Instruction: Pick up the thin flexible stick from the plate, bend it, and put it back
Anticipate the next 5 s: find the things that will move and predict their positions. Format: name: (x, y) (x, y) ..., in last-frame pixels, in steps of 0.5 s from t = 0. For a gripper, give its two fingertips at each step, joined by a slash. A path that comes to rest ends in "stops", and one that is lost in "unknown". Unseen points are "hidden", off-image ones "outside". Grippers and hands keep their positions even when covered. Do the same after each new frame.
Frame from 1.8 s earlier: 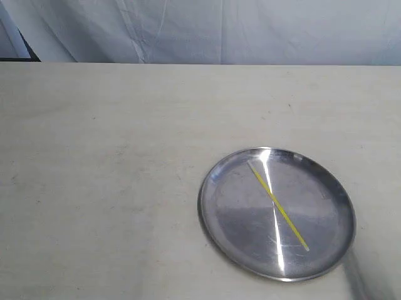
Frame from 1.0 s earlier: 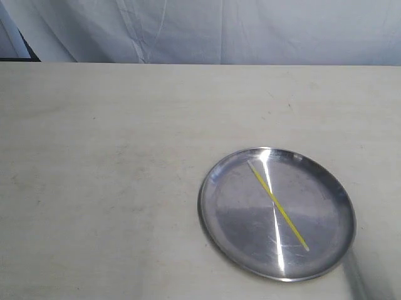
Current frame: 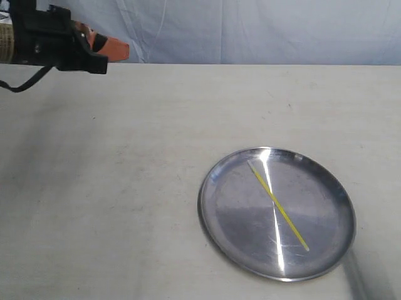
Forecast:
robot's left gripper: (129, 53)/(129, 53) outside (117, 97)/(118, 97) (202, 100)/(200, 124) (233, 106)/(255, 118) (212, 110)/(236, 114) (163, 109)/(173, 111) (157, 121)/(166, 124) (135, 123)/(145, 126) stops
robot's right gripper: outside outside outside outside outside outside outside (374, 111)/(379, 111) (282, 195)/(308, 185) (283, 222)/(308, 210) (280, 232)/(306, 221)

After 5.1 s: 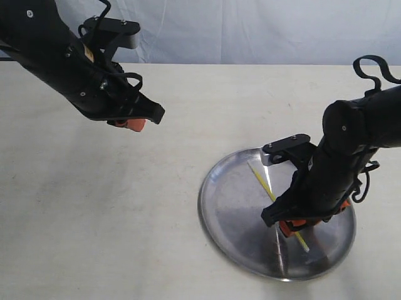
thin yellow flexible stick: (278, 206) (278, 206) (281, 206) (278, 194) (276, 153) (259, 127) (225, 122) (204, 118) (195, 116) (196, 115) (199, 111)
robot's left gripper: (135, 124)/(145, 127) (135, 124)/(145, 127) (135, 124)/(145, 127) (150, 105)/(161, 106) (175, 69)/(186, 65) (198, 64)/(225, 47) (198, 63)/(226, 46) (208, 57)/(211, 55) (208, 56)/(210, 55) (210, 54)/(211, 53) (216, 46)/(217, 45)
robot's right gripper: (281, 234)/(306, 223) (283, 239)/(305, 228) (297, 236)/(299, 235) (290, 226)/(292, 225) (287, 186)/(289, 186) (272, 172)/(275, 171) (225, 160)/(227, 160) (206, 159)/(208, 158) (191, 159)/(215, 154) (180, 127)/(210, 129) (172, 144)/(186, 143)

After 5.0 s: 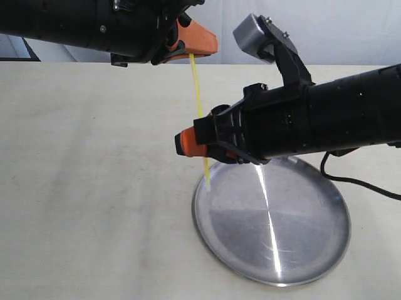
thin yellow flexible stick: (199, 111) (199, 107) (202, 90) (209, 86) (212, 81) (211, 79) (210, 80) (209, 80) (206, 80) (204, 81) (199, 83)
robot's left gripper: (216, 46)/(217, 45) (211, 48)/(212, 48) (196, 53)/(197, 52) (193, 70)/(194, 70) (198, 78)/(199, 78) (207, 82)/(208, 81) (215, 86)/(217, 86) (214, 82)/(215, 82) (209, 87)/(210, 87) (204, 94)/(205, 95) (195, 102)/(196, 103)
robot's right gripper: (172, 144)/(186, 143) (184, 131)/(186, 131) (197, 110)/(198, 111) (205, 96)/(206, 97) (208, 91)/(210, 92) (211, 83)/(212, 84) (212, 77)/(214, 78) (211, 61)/(213, 63) (212, 63)/(213, 64) (210, 65)/(211, 67) (206, 70)/(207, 71)

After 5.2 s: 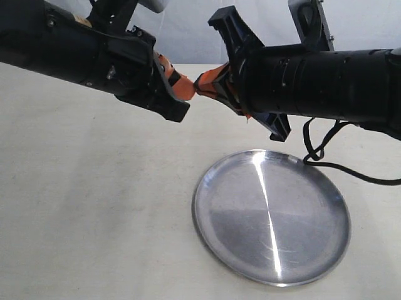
thin yellow flexible stick: (196, 85) (190, 85) (186, 82) (155, 110) (120, 152) (145, 156) (184, 154) (217, 162) (241, 175) (262, 181) (274, 192)
robot's left gripper: (189, 104)/(190, 105) (179, 104)/(180, 106) (166, 97)/(166, 99) (122, 126)/(122, 127) (124, 128)/(125, 129) (144, 134)/(145, 135) (171, 117)/(172, 118) (203, 127)/(204, 127) (226, 145)/(227, 145) (251, 149)/(253, 149) (261, 165)/(262, 164)
robot's right gripper: (204, 71)/(205, 73) (200, 77)/(201, 79) (198, 76)/(199, 78) (225, 45)/(226, 45) (241, 42)/(241, 42) (293, 27)/(293, 27) (318, 101)/(318, 101) (317, 146)/(342, 145) (325, 148)/(352, 147) (331, 149)/(359, 148) (331, 149)/(359, 148)

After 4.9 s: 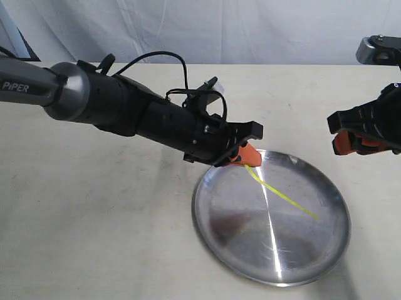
thin yellow flexible stick: (276, 191) (266, 193) (259, 202) (264, 203) (268, 204) stops
robot's left gripper: (262, 164)/(263, 163) (252, 166)/(270, 162) (232, 166)/(259, 162) (198, 115)/(199, 115) (134, 42)/(134, 42) (132, 41)/(132, 41) (132, 41)/(132, 41) (132, 41)/(132, 41) (132, 41)/(132, 41) (127, 38)/(128, 38) outside
robot's right gripper: (331, 149)/(359, 148) (331, 149)/(359, 148) (331, 149)/(359, 148) (344, 148)/(345, 148) (343, 136)/(344, 136) (383, 101)/(383, 101) outside outside outside stops

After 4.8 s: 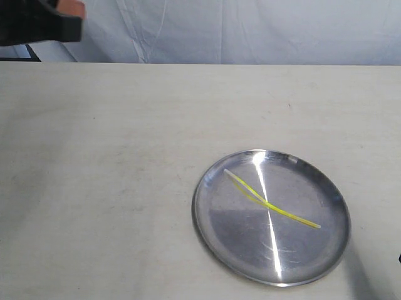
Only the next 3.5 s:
robot's left gripper: (80, 8)/(80, 8) outside outside outside outside stops

